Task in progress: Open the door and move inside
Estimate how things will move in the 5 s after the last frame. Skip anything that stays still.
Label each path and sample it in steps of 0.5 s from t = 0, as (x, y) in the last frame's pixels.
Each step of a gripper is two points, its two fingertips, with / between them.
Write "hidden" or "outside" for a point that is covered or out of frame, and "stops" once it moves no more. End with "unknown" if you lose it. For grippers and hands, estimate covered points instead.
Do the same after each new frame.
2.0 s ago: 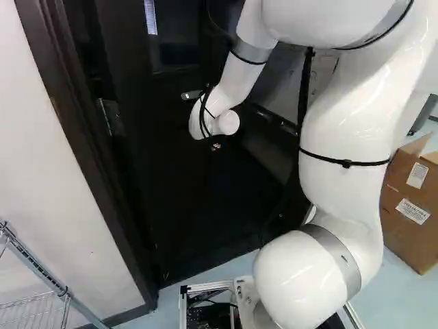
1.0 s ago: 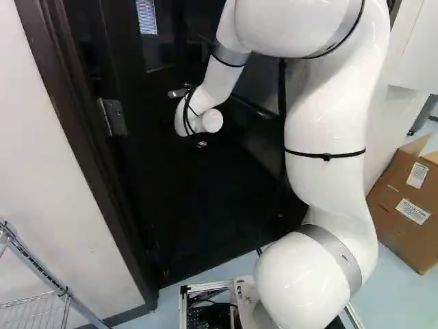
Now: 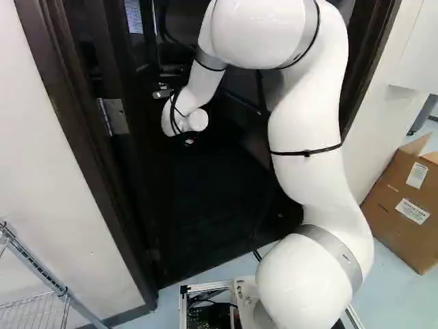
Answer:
dark door with narrow window: (131, 113) (126, 114) (120, 116) (116, 117) stops
robot's right gripper: (153, 121)/(177, 115) (145, 122)/(168, 114) (136, 123)/(160, 114) (125, 125)/(148, 114) (128, 125)/(151, 114) (139, 123)/(162, 114) (151, 122)/(174, 114) (164, 119)/(187, 114) (175, 119)/(198, 115) (184, 120)/(208, 116) (194, 121)/(218, 118)

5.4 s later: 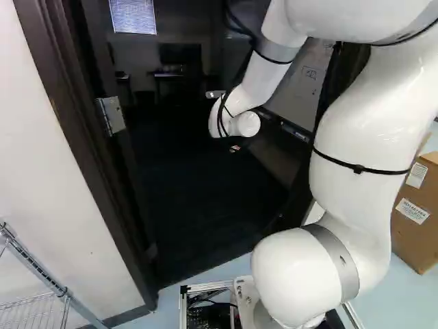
dark door with narrow window: (114, 119) (114, 119) (114, 119) (114, 119) (114, 119) (109, 124) (104, 131) (94, 141) (77, 157) (50, 194) (37, 244)
robot's right gripper: (202, 123)/(227, 119) (208, 124)/(233, 121) (210, 129)/(236, 125) (212, 131)/(239, 127) stops

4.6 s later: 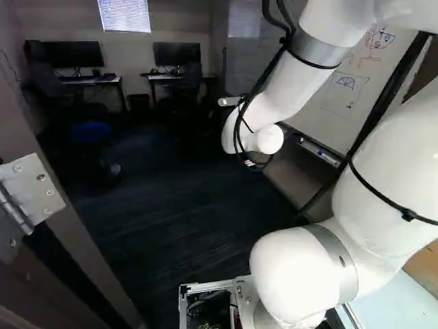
dark door with narrow window: (44, 204) (36, 254) (30, 271) (26, 279) (23, 286) (22, 292) (18, 301) hidden hidden hidden hidden

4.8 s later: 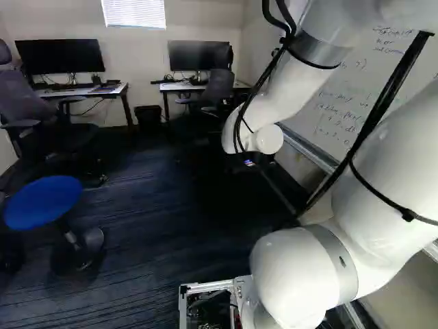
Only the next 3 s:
robot's right gripper: (212, 131)/(239, 127) (212, 131)/(239, 127) (212, 130)/(239, 127) (213, 131)/(240, 128) (216, 135)/(244, 132) (222, 143)/(251, 141) (226, 148)/(255, 146)

